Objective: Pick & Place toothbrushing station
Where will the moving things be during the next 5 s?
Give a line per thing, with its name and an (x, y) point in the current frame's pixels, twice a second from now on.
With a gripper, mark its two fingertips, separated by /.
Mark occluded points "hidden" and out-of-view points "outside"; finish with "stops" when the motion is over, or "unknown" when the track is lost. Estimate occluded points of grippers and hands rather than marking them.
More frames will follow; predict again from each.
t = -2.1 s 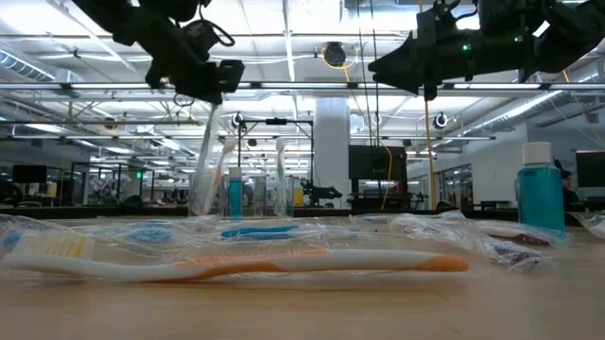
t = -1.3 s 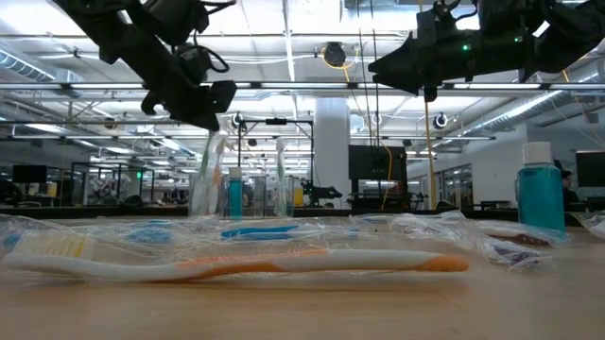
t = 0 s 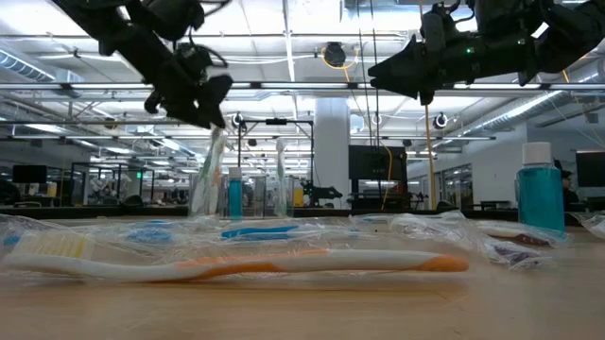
robot's left gripper: (212, 126)/(225, 125) (216, 79)/(222, 68) (164, 34)/outside outside outside outside outside outside outside outside outside
robot's right gripper: (368, 73)/(371, 82) (368, 73)/(371, 83) (368, 75)/(371, 85) (368, 74)/(371, 85) (369, 77)/(371, 88) stops

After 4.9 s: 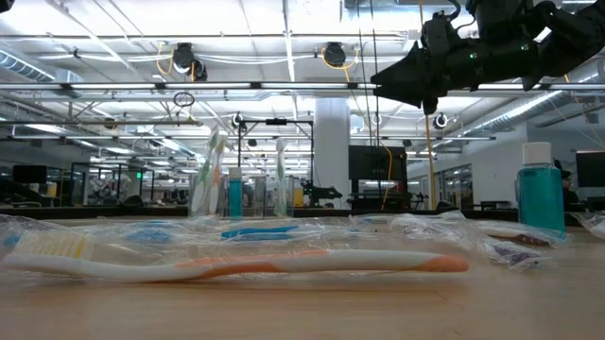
small blue mouthwash bottle: hidden hidden hidden hidden hidden (238, 114) (247, 134) (247, 158) (241, 175) (242, 186) (243, 189)
robot's left gripper: outside outside outside outside (22, 77)/outside (222, 77)/(213, 78) (240, 109)/(244, 106) (242, 133)/(247, 132) (235, 155)/(242, 155) (239, 162)/(246, 161) (239, 169)/(246, 168)

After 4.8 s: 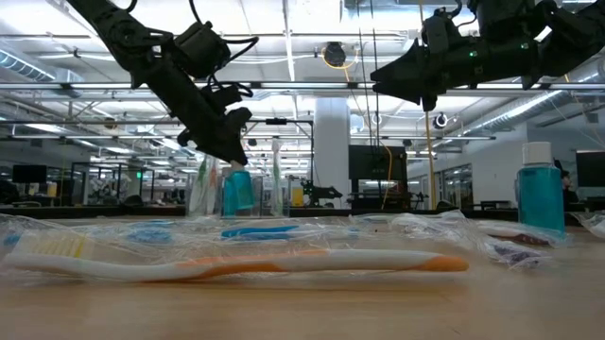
robot's left gripper: (239, 162)/(246, 162) (241, 170)/(248, 170) (240, 169)/(249, 169) (240, 164)/(251, 165) (257, 127)/(266, 127) (242, 132)/(247, 126) (195, 111)/(202, 106) (188, 83)/(196, 77) stops
robot's right gripper: (370, 78)/(373, 88) (370, 78)/(373, 88) (370, 78)/(373, 88) (370, 78)/(373, 88) (370, 78)/(373, 88) (372, 88)/(375, 98) (404, 160)/(411, 162) (430, 186)/(441, 187) (441, 203)/(451, 204) (443, 211)/(451, 213) (440, 218)/(447, 216)

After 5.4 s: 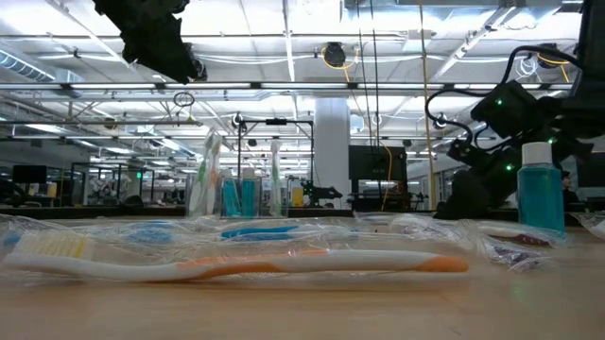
wrapped blue and white toothbrush: (405, 220) (404, 221) (404, 221) (408, 221) (412, 220) (405, 220) (402, 220) (400, 221) (397, 221) (393, 221) (389, 221)
robot's right gripper: (437, 226)/(443, 225) (409, 171)/(412, 173) (396, 194)/(398, 195) (423, 212)/(422, 209) (438, 224)/(438, 220) (428, 219)/(428, 219) (417, 209)/(417, 209) (420, 215)/(419, 209) (422, 224)/(420, 217) (426, 231)/(425, 227) (417, 225)/(417, 225)

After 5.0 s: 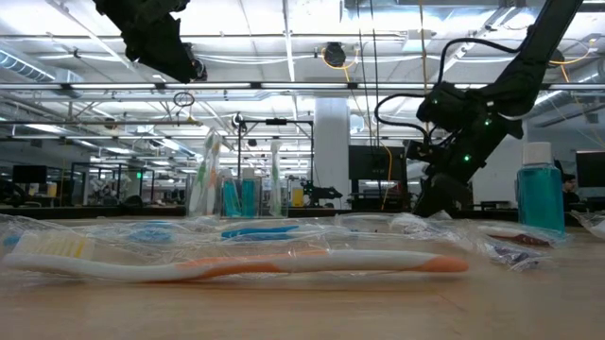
wrapped blue and white toothbrush: (389, 221) (368, 170) (319, 97) (293, 102) (268, 108) (268, 109) (269, 110) (270, 94) (260, 31) (287, 53) (296, 64)
robot's left gripper: (190, 82)/(196, 77) (190, 83)/(197, 76) (198, 79)/(205, 63) (243, 107)/(248, 85) (276, 119)/(280, 92) (282, 115)/(283, 89) (283, 108)/(283, 103) (283, 103)/(283, 99) (265, 27)/(264, 24) (291, 56)/(291, 53) (302, 73)/(303, 71)
robot's right gripper: (417, 225)/(417, 225) (390, 177)/(390, 177) (342, 98)/(341, 96) (309, 114)/(308, 112) (305, 107)/(304, 105) (300, 95)/(299, 93) (301, 98)/(298, 89) (315, 33)/(320, 27) (331, 33)/(333, 42) (305, 26)/(305, 46) (307, 19)/(306, 38)

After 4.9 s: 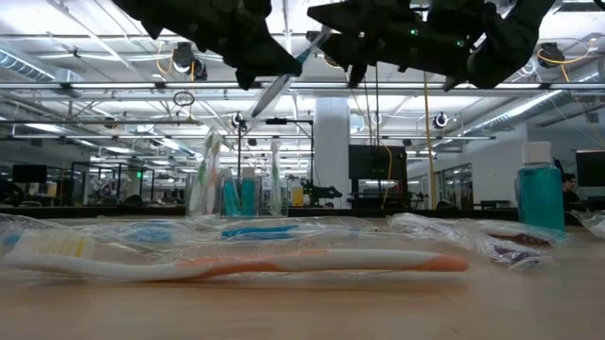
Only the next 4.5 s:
wrapped blue and white toothbrush: (295, 65) (301, 61) (301, 60) (301, 71) (300, 78) (297, 85) (293, 93) (281, 95) (281, 115) (284, 147)
robot's left gripper: (299, 71)/(299, 70) (304, 70)/(304, 69) (306, 67)/(306, 65) (306, 67)/(308, 58) (315, 72)/(317, 63) (312, 80)/(313, 78) (308, 89)/(309, 88) (293, 88)/(294, 87) (289, 85)/(289, 84) (293, 129)/(294, 129)
robot's right gripper: (307, 16)/(307, 37) (306, 29)/(306, 37) (305, 36)/(305, 38) (303, 50)/(304, 51) (298, 50)/(298, 51) (297, 58)/(298, 60) (298, 64)/(300, 71) (303, 88)/(308, 97) (312, 113)/(319, 118) (312, 113)/(319, 118)

